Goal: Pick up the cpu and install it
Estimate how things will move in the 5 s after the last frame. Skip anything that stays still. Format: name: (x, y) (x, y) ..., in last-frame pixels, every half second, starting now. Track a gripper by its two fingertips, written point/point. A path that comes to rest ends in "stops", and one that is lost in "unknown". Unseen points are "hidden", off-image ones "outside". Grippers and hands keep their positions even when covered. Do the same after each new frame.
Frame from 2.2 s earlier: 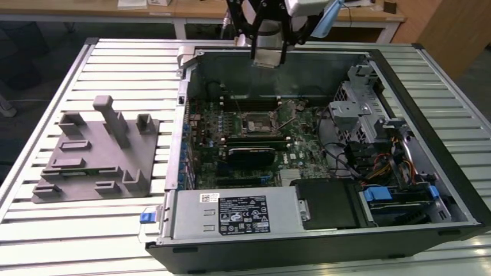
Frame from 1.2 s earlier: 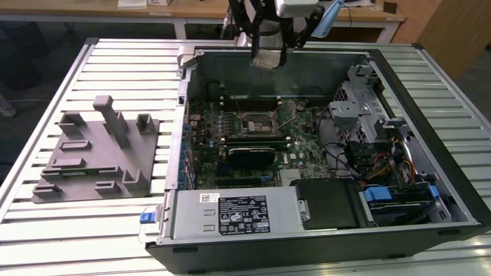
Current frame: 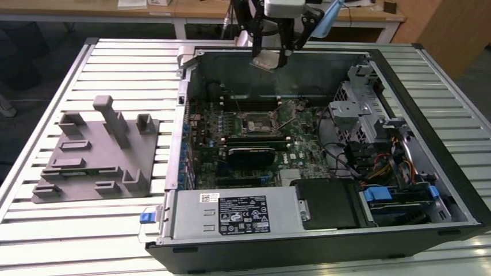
gripper: (279, 71)/(258, 62) (279, 71)/(258, 62) (279, 72)/(259, 62) (278, 73)/(260, 62) (278, 74)/(261, 62) (278, 74)/(261, 62) (277, 75)/(262, 62) (277, 75)/(263, 62) (276, 76)/(264, 62) (275, 77)/(265, 63) (274, 79)/(266, 65)

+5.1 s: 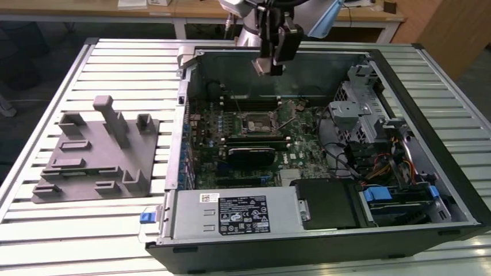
silver CPU chip: (268, 66) (268, 67) (268, 68) (268, 69) (268, 70) (268, 71) (268, 72) (267, 74) (267, 75) stops
gripper: (274, 80)/(266, 65) (272, 82)/(267, 67) (271, 82)/(267, 67) (270, 83)/(266, 68) (270, 84)/(266, 70) (270, 85)/(266, 70) (270, 86)/(266, 71) (270, 87)/(265, 72) (269, 90)/(265, 75) stops

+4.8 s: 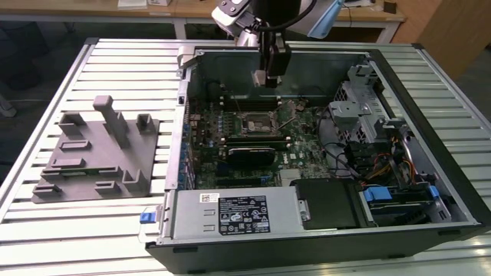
silver CPU chip: (267, 77) (267, 78) (266, 79) (266, 80) (266, 81) (266, 82) (265, 83) (265, 85) (265, 87) (265, 90) (264, 92)
gripper: (269, 91)/(265, 77) (269, 92)/(265, 78) (269, 93)/(264, 79) (268, 94)/(264, 80) (268, 96)/(264, 81) (268, 95)/(264, 81) (267, 96)/(264, 82) (267, 98)/(264, 84) (267, 100)/(263, 86) (266, 102)/(263, 88) (266, 105)/(262, 91)

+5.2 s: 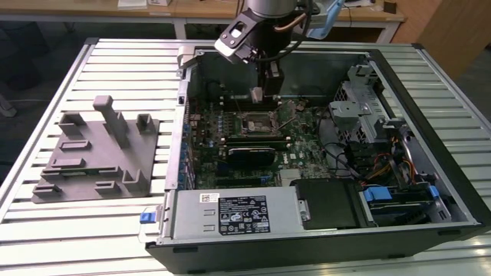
silver CPU chip: (264, 94) (264, 95) (263, 97) (263, 98) (263, 100) (263, 102) (262, 104) (262, 106) (262, 108) (262, 110) (261, 112)
gripper: (266, 106)/(262, 92) (265, 109)/(262, 95) (265, 110)/(262, 96) (265, 111)/(262, 97) (264, 112)/(261, 98) (264, 114)/(261, 100) (263, 117)/(261, 103) (263, 118)/(261, 104) (263, 120)/(260, 107) stops

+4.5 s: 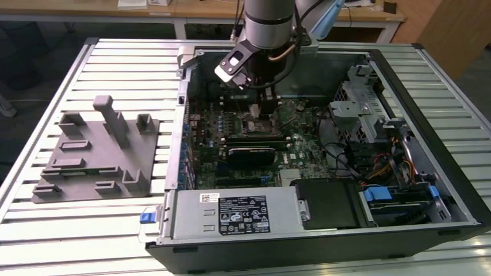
silver CPU chip: (262, 110) (261, 112) (261, 114) (261, 116) (261, 117) (260, 119) stops
gripper: (262, 123)/(260, 109) (262, 124)/(260, 110) (262, 126)/(259, 112) (262, 127)/(259, 114) (261, 129)/(259, 115) (261, 130)/(259, 117) stops

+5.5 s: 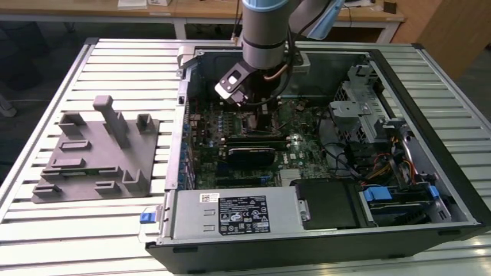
gripper: (259, 133)/(257, 119) (259, 133)/(257, 120) (259, 134)/(257, 120) (259, 134)/(257, 120) (259, 134)/(257, 119) (260, 134)/(257, 118) (260, 132)/(257, 117) (260, 129)/(258, 118) (259, 125)/(258, 121) stops

